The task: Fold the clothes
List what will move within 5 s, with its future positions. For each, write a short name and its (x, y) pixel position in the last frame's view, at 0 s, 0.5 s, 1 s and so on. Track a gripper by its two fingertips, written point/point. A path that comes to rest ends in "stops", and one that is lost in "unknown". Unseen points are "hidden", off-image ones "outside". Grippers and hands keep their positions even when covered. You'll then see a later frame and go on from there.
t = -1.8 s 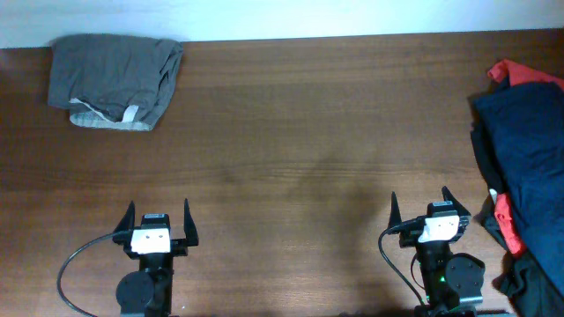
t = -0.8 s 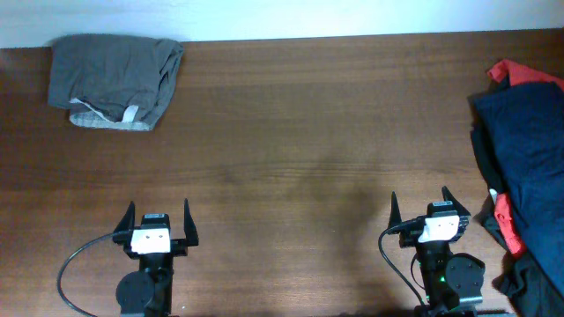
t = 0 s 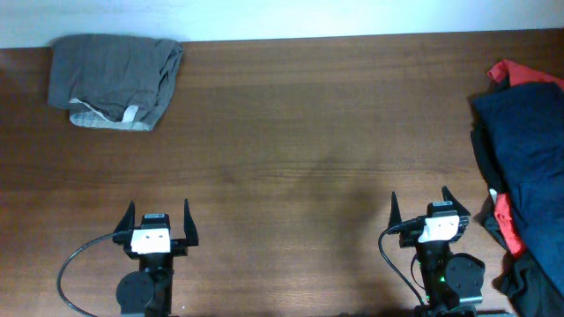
robot's right gripper: (395, 193)/(443, 188) (395, 193)/(443, 188) (385, 190)/(434, 177) (385, 191)/(435, 175) (442, 139)/(502, 146) (500, 91)/(557, 101) (469, 106)/(515, 113) (473, 104)/(516, 111) (472, 111)/(515, 114) (474, 117)/(513, 119) (478, 116)/(513, 118)

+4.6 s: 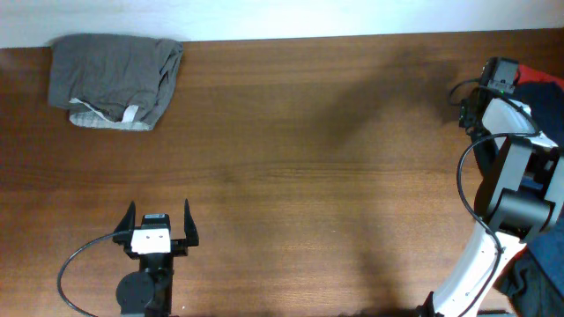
navy blue shorts: (532, 164) (532, 164) (532, 164) (526, 158) (511, 144) (495, 131) (447, 131) (378, 141) (308, 150) (294, 152) (294, 152)
black and red shirt: (525, 185) (525, 185) (525, 185) (521, 183) (509, 177) (498, 171) (493, 169) stops
robot's right gripper: (475, 117)/(513, 119) (479, 115)/(512, 117) (493, 115)/(495, 115) (476, 96)/(477, 96) (445, 76)/(445, 76) (433, 52)/(433, 52) (335, 60)/(335, 60) (244, 111)/(245, 111) (210, 131)/(230, 124) (368, 82)/(373, 83) (418, 94)/(418, 94)

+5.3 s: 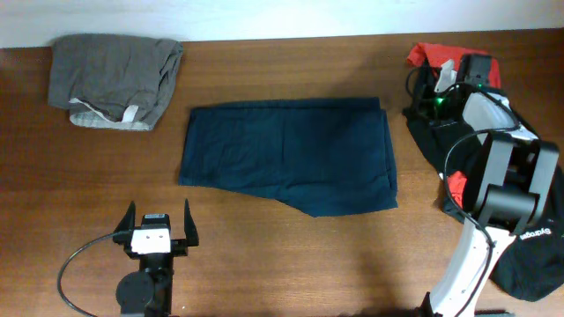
navy blue shorts: (294, 152) (294, 152) (294, 152) (294, 152) (294, 152) (294, 152) (302, 153) (315, 154) (329, 151) (327, 147) (303, 147)
black and red shirt: (493, 169) (506, 174) (518, 179) (521, 181) stops
robot's right gripper: (413, 106)/(413, 106) (434, 110)/(434, 110) (478, 122)/(479, 122) (442, 93)/(476, 107) (387, 142)/(419, 146) (371, 153)/(399, 156) (361, 155)/(375, 156) (381, 158)/(381, 158) (421, 130)/(421, 130) (366, 120)/(367, 120) (321, 116)/(321, 116)

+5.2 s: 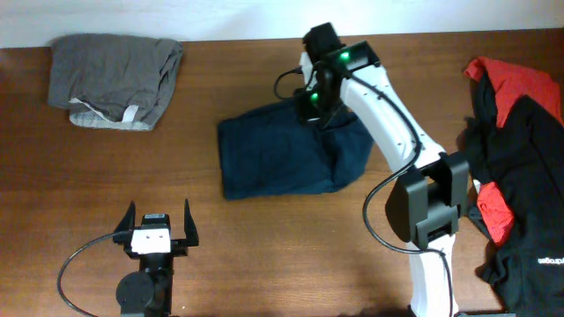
navy blue shorts: (293, 147) (279, 153) (266, 159) (289, 154) (322, 150) stops
robot's left gripper: (135, 203)/(184, 201) (135, 203)/(184, 201) (135, 203)/(184, 201) (135, 203)/(184, 201) (135, 203)/(184, 201) (135, 203)/(184, 201) (135, 203)/(184, 201) (122, 192)/(177, 189) (119, 163)/(176, 162) (159, 126)/(205, 131) (184, 137)/(220, 134)
robot's right gripper: (304, 117)/(304, 117) (267, 128)/(270, 128) (269, 129)/(269, 129) (361, 108)/(361, 108) (383, 122)/(414, 127) (371, 102)/(409, 112) (369, 97)/(406, 108) stops

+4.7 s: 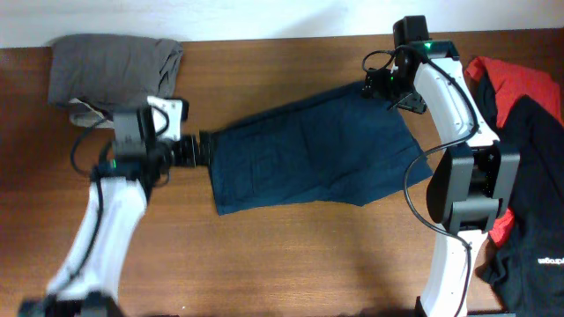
navy blue shorts: (322, 150) (322, 150) (322, 150) (322, 150) (322, 150) (322, 150) (279, 143) (257, 134) (283, 126) (286, 114) (288, 102)
robot's left gripper: (176, 137)/(215, 139) (190, 157)/(224, 149) (202, 174)/(231, 160) (209, 172)/(235, 157) (221, 167)/(238, 157) (230, 165)/(230, 165) (177, 160)/(177, 160) (161, 120)/(161, 120) (211, 105)/(211, 105) (202, 80)/(202, 80) (222, 60)/(222, 60)
robot's right gripper: (368, 95)/(405, 106) (368, 95)/(405, 105) (368, 94)/(405, 105) (368, 94)/(405, 105) (368, 97)/(405, 107) (368, 98)/(405, 108) (368, 98)/(405, 108) (368, 97)/(405, 107) (366, 103)/(402, 114) (360, 111)/(395, 121) (358, 111)/(393, 122)

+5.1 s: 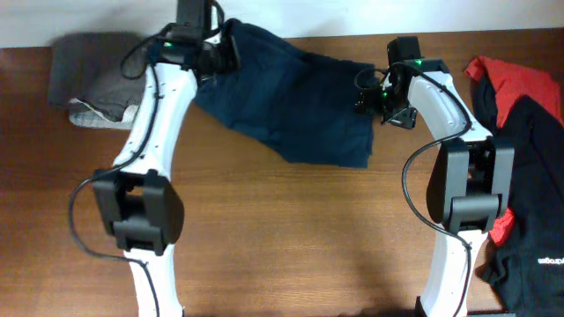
navy blue shorts: (289, 100) (296, 102) (284, 105) (254, 106) (257, 92) (267, 81) (302, 83) stops
robot's left gripper: (229, 58)/(229, 58) (255, 54)/(255, 54) (201, 89)/(201, 89) (160, 103)/(160, 103) (184, 50)/(184, 50) (212, 41)/(213, 40) (261, 29)/(265, 27) (299, 24)/(303, 22) (325, 35)/(346, 28) (208, 56)/(239, 46) (149, 83)/(184, 67)
robot's right gripper: (358, 110)/(393, 121) (357, 112)/(391, 123) (357, 111)/(391, 122) (356, 111)/(391, 122) (356, 111)/(390, 122) (356, 109)/(390, 120) (356, 109)/(390, 120) (359, 108)/(393, 120) (367, 110)/(400, 125) (359, 103)/(390, 117) (304, 59)/(334, 67)

